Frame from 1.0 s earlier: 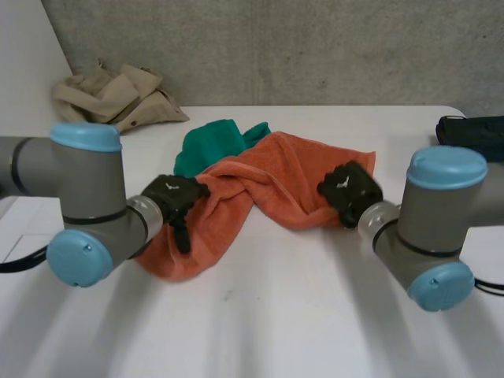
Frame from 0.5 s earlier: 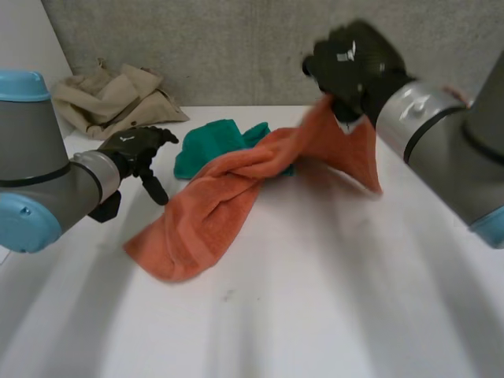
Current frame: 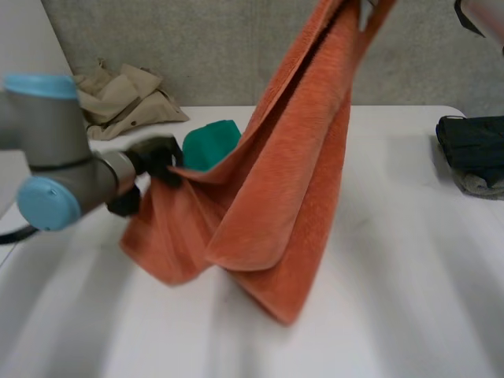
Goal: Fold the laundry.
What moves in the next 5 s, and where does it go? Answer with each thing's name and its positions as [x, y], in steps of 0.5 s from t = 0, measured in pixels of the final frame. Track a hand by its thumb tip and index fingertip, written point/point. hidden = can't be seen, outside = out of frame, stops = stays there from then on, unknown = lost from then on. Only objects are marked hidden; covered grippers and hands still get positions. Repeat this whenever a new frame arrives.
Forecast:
orange towel: [269, 177] [252, 77] [252, 163] [252, 197] [257, 200] [265, 205] [272, 211] [279, 209] [285, 203] [272, 201] [287, 140]
left robot hand: [176, 182]/[180, 163] [122, 101]/[131, 83] [129, 208]/[141, 170] [148, 254]/[161, 215] [150, 258]/[165, 221] [137, 259]/[153, 221] [123, 260]/[142, 221] [115, 245]/[130, 213] [111, 220]/[119, 202] [76, 180]/[73, 168] [80, 80]/[87, 71]
right robot hand: outside [426, 52]/[423, 30] [409, 163]/[404, 145] [404, 202]/[401, 185] [411, 199]/[408, 182] [419, 200]/[415, 184] [428, 202]/[422, 186] [436, 200]/[430, 185] [443, 196]/[439, 181] outside [498, 72]/[491, 54]

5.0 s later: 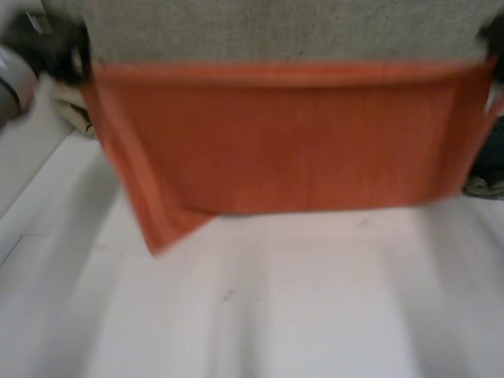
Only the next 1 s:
orange towel: [287, 140] [272, 93] [280, 222]
left robot hand: [80, 80]/[87, 71] [83, 101]/[87, 88] [83, 237]/[90, 225]
right robot hand: [498, 72]/[491, 54] [463, 102]/[458, 85] [484, 231]/[470, 217]

